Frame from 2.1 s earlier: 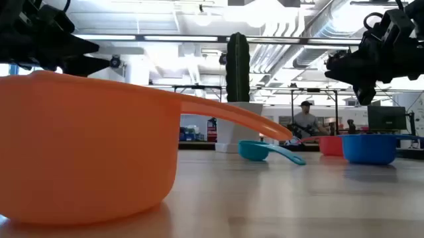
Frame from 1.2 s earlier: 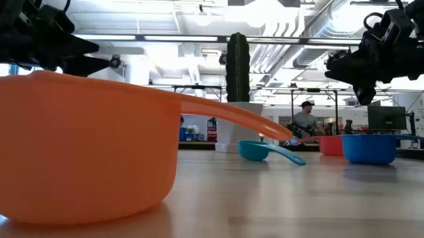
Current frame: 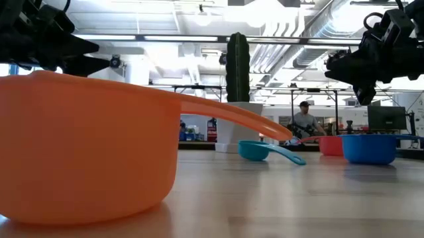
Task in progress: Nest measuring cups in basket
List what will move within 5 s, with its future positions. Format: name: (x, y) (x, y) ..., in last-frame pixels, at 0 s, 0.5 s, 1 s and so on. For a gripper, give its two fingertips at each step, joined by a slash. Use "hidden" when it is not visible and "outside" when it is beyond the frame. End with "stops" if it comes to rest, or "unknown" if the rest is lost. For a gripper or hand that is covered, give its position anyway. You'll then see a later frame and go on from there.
robot's left gripper: (109, 63)/(98, 50) (109, 62)/(99, 52) (111, 62)/(102, 52) (112, 68)/(108, 49) (113, 70)/(111, 51) (113, 70)/(112, 51) (113, 68)/(112, 48) (112, 66)/(110, 46) stops
robot's right gripper: (326, 68)/(325, 74) (326, 68)/(325, 74) (326, 68)/(325, 74) (326, 68)/(325, 74) (325, 68)/(325, 75) (325, 42)/(323, 49) (332, 10)/(332, 20) (333, 25)/(339, 33) (342, 58)/(352, 62) (341, 79)/(351, 81) (341, 96)/(351, 96)

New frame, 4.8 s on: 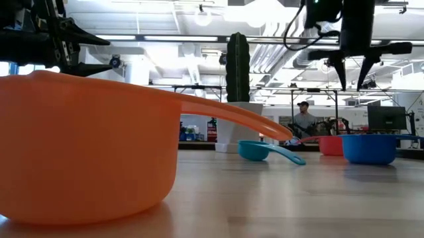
red measuring cup: (331, 145) (331, 145) (331, 145) (331, 145) (331, 145) (331, 145) (329, 145) (326, 145) (315, 133) (289, 102) (277, 43)
robot's right gripper: (344, 92)/(355, 92) (341, 109)/(351, 109) (336, 133)/(347, 135) (337, 133)/(347, 135) (338, 128)/(348, 130) (342, 135)/(352, 137) (344, 142)/(350, 143) (344, 142)/(345, 142) (330, 128)/(330, 128) (299, 99)/(299, 99) (279, 50)/(279, 50)

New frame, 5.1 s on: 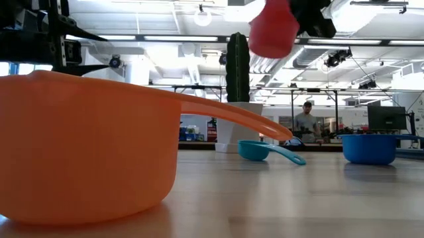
red measuring cup: (274, 28) (300, 20) (272, 35) (237, 53) (219, 32) (218, 17) (224, 21) (224, 34) (217, 46) (209, 47) (202, 45)
robot's left gripper: (108, 65)/(107, 42) (107, 65)/(108, 43) (110, 51)/(109, 29) (118, 6)/outside outside outside (179, 1)/outside (175, 24)/(146, 15) (173, 53)/(140, 53) (186, 50)/(157, 54) (191, 34)/(161, 41)
robot's right gripper: (279, 43)/(279, 43) (288, 35)/(288, 36) (248, 50)/(248, 50) (218, 61)/(218, 61) (209, 45)/(209, 45) (216, 36)/(216, 37) (227, 44)/(227, 45) (233, 70)/(233, 71) (219, 81)/(219, 82) (219, 80)/(220, 81) (216, 83)/(216, 84)

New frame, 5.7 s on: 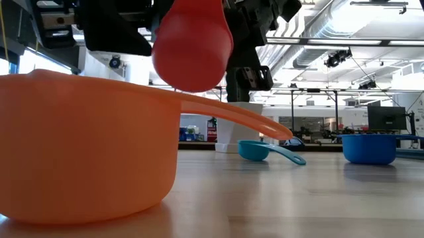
red measuring cup: (193, 43) (195, 39) (197, 34) (197, 45) (179, 58) (157, 50) (146, 35) (134, 19) (123, 3) (117, 31) (103, 47)
robot's left gripper: (183, 48)/(154, 54) (172, 50)/(165, 51) (168, 37)/(166, 37) (167, 51)/(165, 52) (144, 68)/(142, 69) (131, 44)/(130, 43) outside outside outside outside outside
robot's right gripper: (202, 72)/(202, 73) (199, 72)/(200, 73) (197, 65)/(200, 70) (191, 68)/(202, 85) (176, 58)/(187, 75) (173, 35)/(184, 50) (200, 4)/(211, 15) (213, 6)/(224, 17) (227, 6)/(238, 17) (229, 3)/(240, 14) outside/(244, 7)

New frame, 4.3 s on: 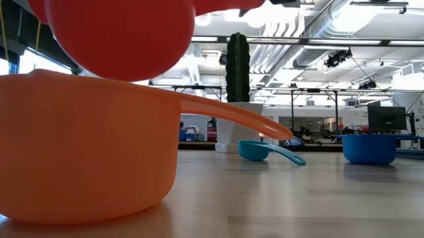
red measuring cup: (123, 23) (109, 43) (93, 53) (93, 58) (89, 76) (76, 126) (76, 126) (76, 126) (76, 126) (134, 128) (190, 132)
orange measuring cup: (93, 142) (93, 142) (93, 142) (89, 141) (79, 141) (74, 141) (74, 141) (74, 141) (74, 141) (136, 142) (194, 143)
robot's left gripper: outside outside (72, 3)/outside (77, 9)/outside (90, 16)/(80, 4) (106, 20)/outside outside outside outside (38, 139)/(17, 129) (121, 140)/(120, 134)
robot's right gripper: (228, 5)/(239, 16) outside/(242, 10) outside/(244, 6) outside/(245, 5) outside/(245, 5) outside/(245, 5) outside (241, 1)/(256, 20) (202, 61)/(218, 80) (198, 103)/(215, 119) (238, 132)/(256, 144)

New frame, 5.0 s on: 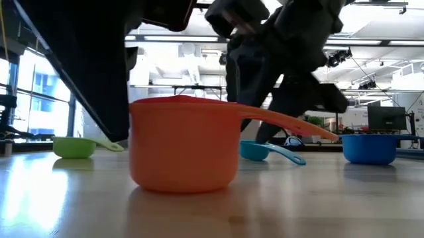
red measuring cup: (190, 132) (204, 133) (213, 135) stops
orange measuring cup: (194, 143) (203, 144) (212, 145) stops
robot's left gripper: (121, 140)/(120, 134) (139, 129)/(142, 119) (137, 127)/(137, 116) (96, 80)/(88, 63) (92, 51)/(87, 45) (83, 61)/(79, 59) (83, 68)/(81, 66) (93, 70)/(92, 67) (101, 75)/(103, 73) (104, 78)/(106, 76) (103, 78)/(106, 76)
robot's right gripper: (238, 132)/(256, 144) (269, 127)/(292, 144) (273, 128)/(294, 143) (297, 102)/(314, 114) (308, 106)/(324, 116) (293, 76)/(309, 87) (302, 69)/(315, 76) (330, 77)/(338, 80) (352, 83)/(356, 84) (369, 115)/(370, 115) (381, 144)/(381, 142)

